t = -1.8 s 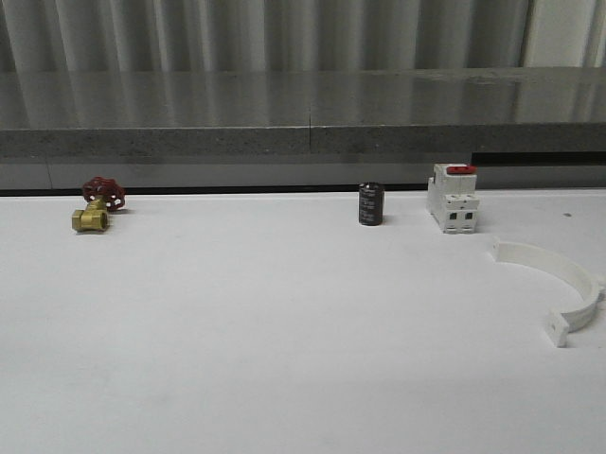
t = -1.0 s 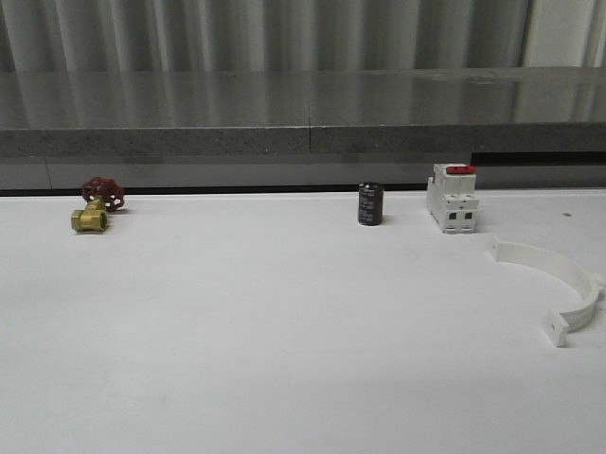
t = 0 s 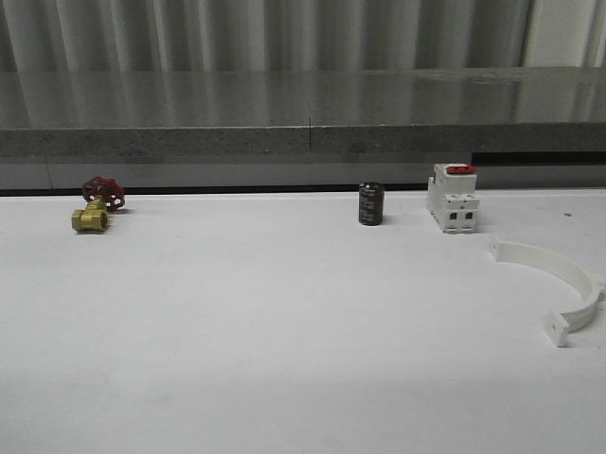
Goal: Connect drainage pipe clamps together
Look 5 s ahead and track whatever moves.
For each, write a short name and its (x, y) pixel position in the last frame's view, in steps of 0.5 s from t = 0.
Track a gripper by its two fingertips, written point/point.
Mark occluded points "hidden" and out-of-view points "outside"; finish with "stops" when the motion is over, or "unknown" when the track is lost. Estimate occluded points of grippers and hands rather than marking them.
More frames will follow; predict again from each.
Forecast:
white half-ring pipe clamp: hidden hidden hidden hidden hidden hidden (96, 233) (197, 272) (219, 289) (219, 293) (219, 294)
robot's left gripper: outside outside outside outside outside outside (59, 229)/(75, 228) (159, 292)/(174, 292) (177, 291)/(197, 291) (155, 264)/(225, 263) outside/(63, 81)

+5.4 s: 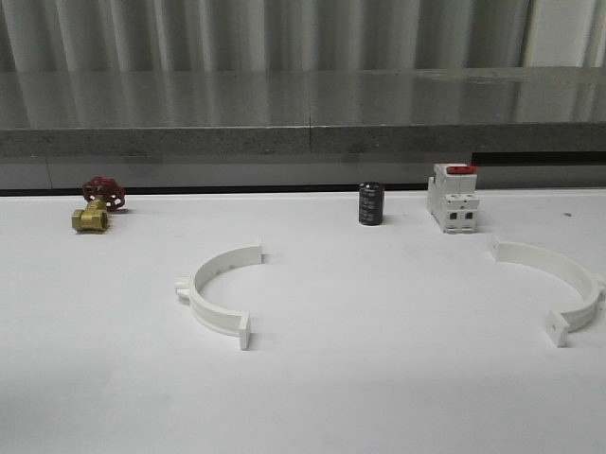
white half-ring pipe clamp: (551, 289) (551, 289) (551, 289) (551, 289) (551, 289) (551, 289) (551, 289) (551, 289) (547, 284) (536, 270) (401, 217)
robot's right gripper: outside outside outside outside outside outside (580, 269)/outside (573, 270)/outside (579, 287)/outside (571, 277)/(592, 278) (430, 217)/(452, 218)

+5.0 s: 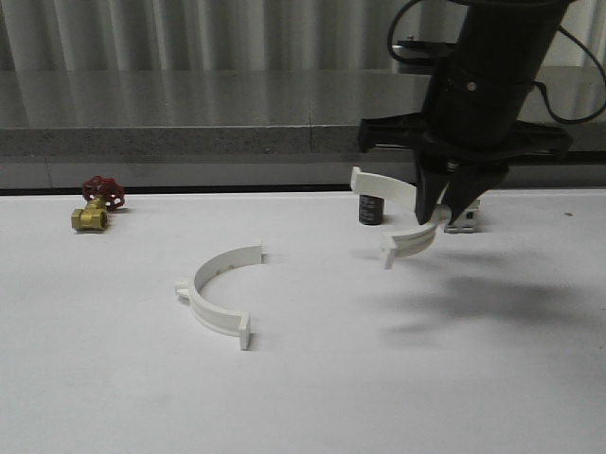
white half-ring pipe clamp: (401, 217) (334, 257) (312, 278) (300, 290) (294, 291) stops
robot's right gripper: (430, 217)/(452, 218) (349, 251)/(370, 251) (334, 276)/(355, 276) (318, 286)/(339, 287) (311, 286)/(337, 288) (290, 272)/(348, 276) (329, 145)/(390, 148) (583, 119)/outside outside outside outside

